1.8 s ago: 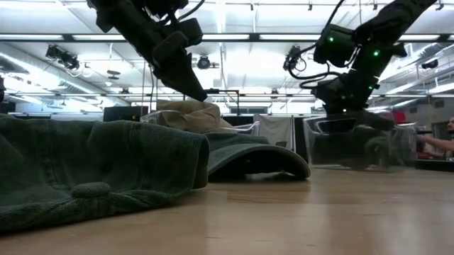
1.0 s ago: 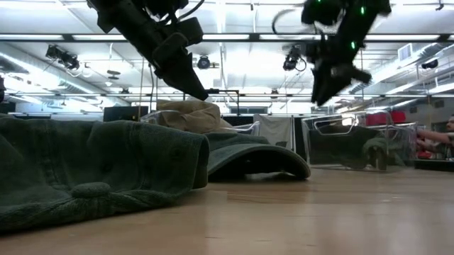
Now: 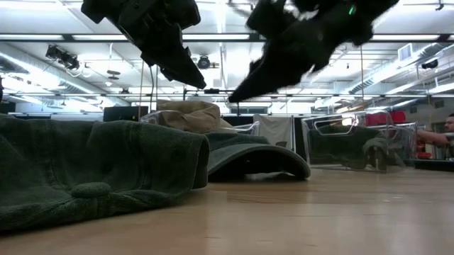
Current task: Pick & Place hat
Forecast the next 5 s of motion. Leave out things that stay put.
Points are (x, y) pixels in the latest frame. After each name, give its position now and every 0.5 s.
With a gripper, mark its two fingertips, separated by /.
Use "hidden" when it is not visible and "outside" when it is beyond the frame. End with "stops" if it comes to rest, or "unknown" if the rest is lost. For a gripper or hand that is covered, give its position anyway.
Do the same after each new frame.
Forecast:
dark green baseball cap: (245, 157) (245, 159) (249, 141) (290, 125) (340, 110) (364, 112) (352, 135) (351, 135) (350, 135) (349, 135) (337, 137)
dark green baseball cap: (354, 147) (354, 147) (354, 147) (354, 147) (354, 147) (352, 149) (347, 152) (346, 152) (345, 152) (345, 152) (336, 151)
clear plastic bin: (359, 142) (359, 142) (359, 142) (359, 142) (359, 142) (355, 142) (348, 142) (346, 142) (346, 142) (346, 142) (342, 142)
robot's left gripper: (205, 86)/(202, 81) (205, 86)/(202, 81) (205, 86)/(202, 81) (206, 85)/(204, 79) (208, 83)/(205, 77) (213, 77)/(211, 71) stops
robot's right gripper: (234, 98)/(229, 102) (238, 146)/(236, 145) (236, 134)/(236, 134) (286, 43)/(286, 43) (347, 57)/(347, 57) (336, 111)/(337, 111) (331, 128)/(333, 127) (323, 120)/(327, 118) (357, 96)/(361, 95) (377, 124)/(378, 124) (366, 145)/(366, 145)

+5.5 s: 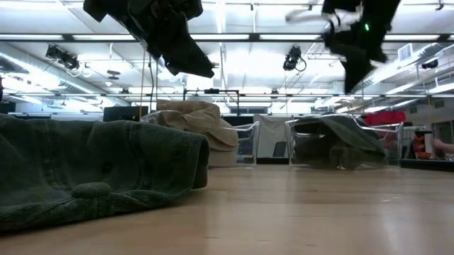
dark green baseball cap: (89, 170) (89, 170) (89, 170) (90, 174) (98, 176) (106, 170) (114, 168) (131, 160) (206, 117) (209, 113) (220, 118)
robot's left gripper: (213, 75)/(211, 68) (162, 59)/(156, 48) (142, 111)/(122, 97) (111, 133)/(86, 120) (129, 139)/(120, 137) (156, 84)/(155, 82) (98, 143)/(82, 138) (135, 138)/(135, 138) (204, 93)/(204, 93) (204, 91)/(204, 91) (206, 89)/(206, 89)
robot's right gripper: (346, 95)/(347, 95) (300, 67)/(300, 67) (290, 86)/(290, 86) (283, 88)/(280, 88) (267, 80)/(265, 83) (232, 72)/(231, 78) (233, 74)/(232, 80) (223, 54)/(221, 64) (214, 64)/(211, 74) (219, 82)/(217, 83) (222, 90)/(222, 94)

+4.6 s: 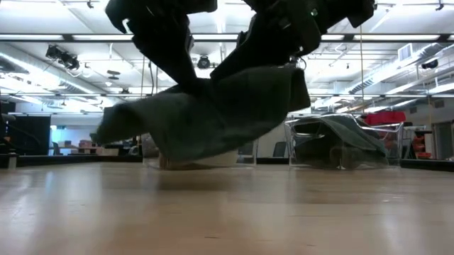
dark green baseball cap: (340, 137) (340, 137) (340, 137) (340, 137) (340, 137) (340, 137) (335, 137) (330, 137) (329, 137) (333, 141) (335, 142)
dark green baseball cap: (206, 114) (223, 119) (221, 99) (273, 113) (321, 51) (335, 79) (335, 95) (335, 112) (335, 115) (340, 122) (342, 122)
dark green baseball cap: (338, 151) (338, 151) (338, 151) (338, 151) (338, 151) (338, 151) (333, 152) (327, 152) (326, 152) (329, 153) (331, 154)
clear plastic bin: (344, 142) (344, 142) (344, 142) (344, 142) (344, 142) (344, 142) (339, 142) stops
robot's left gripper: (199, 93)/(199, 93) (211, 86)/(211, 86) (216, 87)/(217, 87) (218, 81)/(220, 85) (217, 84)/(221, 90) stops
robot's right gripper: (216, 76)/(213, 78) (225, 95)/(225, 97) (230, 103)/(230, 103) (269, 112)/(269, 112) (321, 49)/(321, 49) (349, 71)/(351, 71) (358, 119)/(360, 119) (345, 106)/(350, 104) (309, 72)/(315, 72) (306, 121)/(306, 121) (305, 116)/(305, 116)

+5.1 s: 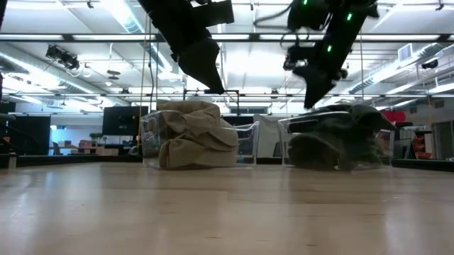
dark green baseball cap: (335, 142) (335, 142) (335, 142) (335, 142) (335, 142) (335, 142) (335, 142) (332, 143) (325, 143) stops
dark green baseball cap: (342, 121) (342, 121) (340, 121) (334, 118) (330, 117) (332, 118) (334, 121) (334, 124) (328, 126) stops
robot's right gripper: (306, 109)/(306, 109) (390, 89)/(390, 89) (405, 131)/(405, 131) (372, 116)/(372, 116) (353, 112)/(353, 112) (351, 111)/(351, 111) (344, 94)/(344, 94) (354, 134)/(354, 134) (350, 139)/(350, 139) (347, 131)/(347, 131) (362, 113)/(362, 113)

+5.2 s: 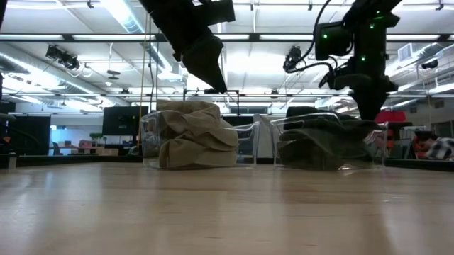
robot's left gripper: (219, 84)/(224, 90) (219, 85)/(224, 90) (219, 85)/(224, 91) (219, 80)/(223, 86) (187, 20)/(193, 14) (165, 30)/(165, 23) (138, 45)/(136, 42) (120, 43)/(118, 41) (106, 29)/(101, 26) (105, 32)/(100, 30) (105, 53)/(99, 51)
robot's right gripper: (368, 129)/(368, 129) (357, 134)/(357, 134) (353, 149)/(353, 149) (360, 113)/(363, 113) (328, 48)/(329, 51) (333, 37)/(331, 43) (347, 48)/(342, 53) (348, 50)/(343, 55) (347, 71)/(343, 76) (347, 71)/(343, 76) (349, 82)/(344, 86)

